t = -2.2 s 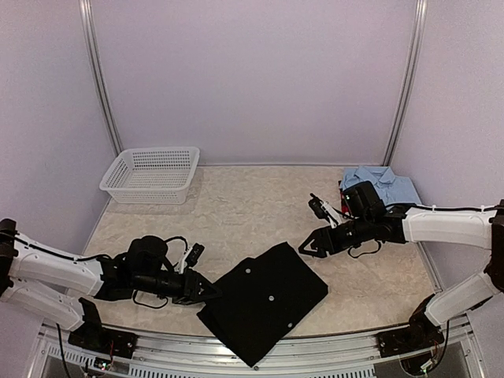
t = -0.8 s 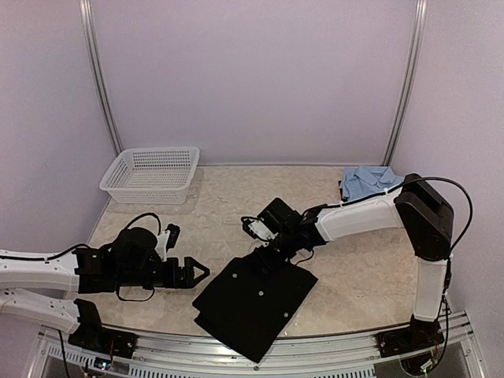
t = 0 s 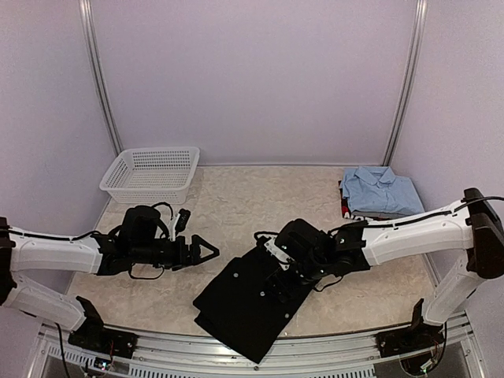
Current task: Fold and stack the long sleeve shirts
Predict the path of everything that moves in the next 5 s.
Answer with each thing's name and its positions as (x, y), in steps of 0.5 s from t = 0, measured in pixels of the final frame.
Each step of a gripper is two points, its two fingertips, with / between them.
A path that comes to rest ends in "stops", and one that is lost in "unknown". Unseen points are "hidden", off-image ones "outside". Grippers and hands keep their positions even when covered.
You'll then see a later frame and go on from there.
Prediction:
black button-up shirt: (254, 302) (254, 302) (253, 301) (252, 300) (249, 275) (221, 223) (203, 209) (222, 237) (241, 255) (247, 250) (247, 250)
robot's left gripper: (200, 258)/(218, 253) (214, 272)/(232, 266) (224, 275)/(237, 269) (239, 292)/(247, 286) (239, 286)/(239, 286) (220, 187)/(221, 187) (198, 195)/(199, 196) (240, 231)/(243, 233) (260, 256)/(278, 273) (247, 228)/(277, 242) (202, 232)/(228, 233)
robot's right gripper: (265, 290)/(284, 274) (267, 304)/(286, 287) (267, 302)/(282, 283) (268, 300)/(283, 280) (273, 293)/(291, 271) (304, 227)/(329, 215) (313, 229)/(338, 218) (315, 233)/(341, 223) (333, 226)/(361, 219) (325, 236)/(351, 230) (289, 263)/(313, 259)

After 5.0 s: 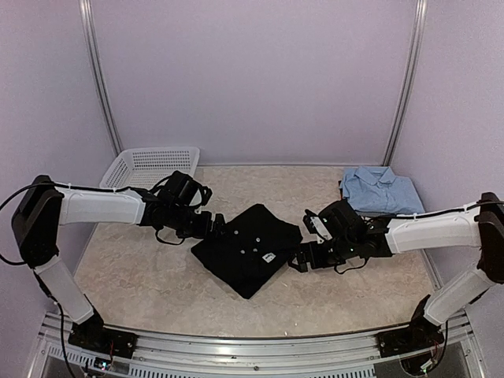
black button-up shirt: (247, 250) (247, 250) (249, 250) (259, 252) (266, 255) (268, 253) (268, 253) (266, 250) stops
robot's left gripper: (202, 232)/(228, 233) (203, 237)/(227, 235) (208, 252)/(229, 249) (255, 292)/(278, 299) (244, 278)/(268, 293) (206, 220)/(231, 222) (213, 236)/(236, 237) (215, 259)/(237, 262) (205, 268)/(230, 272) (193, 247)/(221, 252) (194, 248)/(223, 254)
robot's right gripper: (289, 263)/(313, 259) (272, 262)/(296, 262) (265, 250)/(288, 251) (263, 218)/(283, 217) (288, 211)/(310, 208) (307, 245)/(328, 245) (306, 256)/(313, 256) (301, 238)/(306, 237) (290, 218)/(305, 214) (343, 182)/(364, 182) (372, 183)/(391, 189)

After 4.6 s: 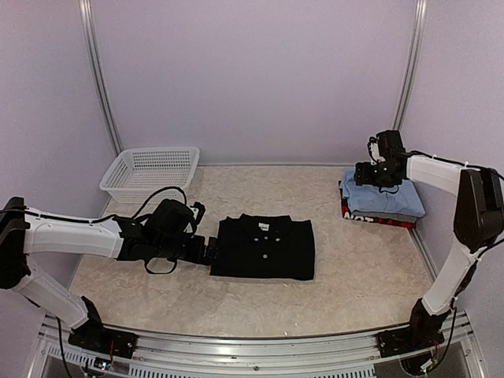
black button-up shirt: (264, 248) (264, 248) (264, 248) (262, 250) (251, 254) (250, 254) (250, 254) (245, 253) (246, 254) (265, 239) (300, 211)
stack of folded blue, grey and red shirts: (381, 196) (380, 195) (366, 203) (345, 216) (340, 221) stops
robot's left gripper: (193, 246)/(221, 251) (194, 249)/(223, 255) (194, 250)/(222, 257) (190, 247)/(219, 254) (180, 243)/(207, 245) (190, 246)/(214, 244) (191, 243)/(213, 240) (199, 247)/(215, 244) (208, 255)/(212, 254) (222, 238)/(223, 238) (246, 182)/(246, 182)
robot's right gripper: (355, 178)/(376, 180) (371, 187)/(389, 193) (364, 198)/(381, 204) (334, 216)/(352, 218) (330, 216)/(351, 216) (300, 246)/(323, 244) (285, 267)/(307, 269) (270, 260)/(286, 264) (272, 263)/(277, 264) (275, 249)/(275, 249) (309, 204)/(309, 204)

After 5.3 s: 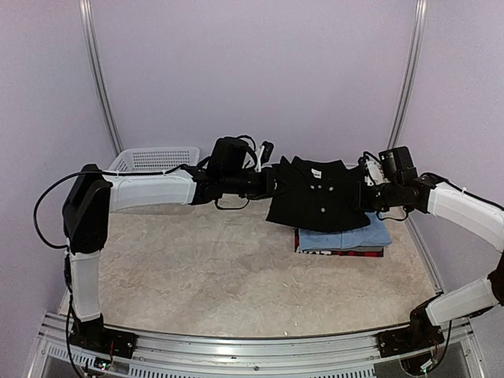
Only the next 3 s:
black button-up shirt: (319, 195) (344, 200) (345, 209) stops
robot's left gripper: (289, 187)/(289, 187) (312, 198)/(312, 198) (311, 214)/(313, 214) (293, 215)/(301, 214) (241, 195)/(257, 193) (165, 160)/(197, 156) (128, 158)/(160, 151)
robot's right gripper: (348, 200)/(348, 200) (374, 202)/(375, 202) (372, 217)/(376, 218) (380, 212)/(397, 215) (383, 199)/(400, 202) (375, 161)/(394, 164) (370, 156)/(393, 156)

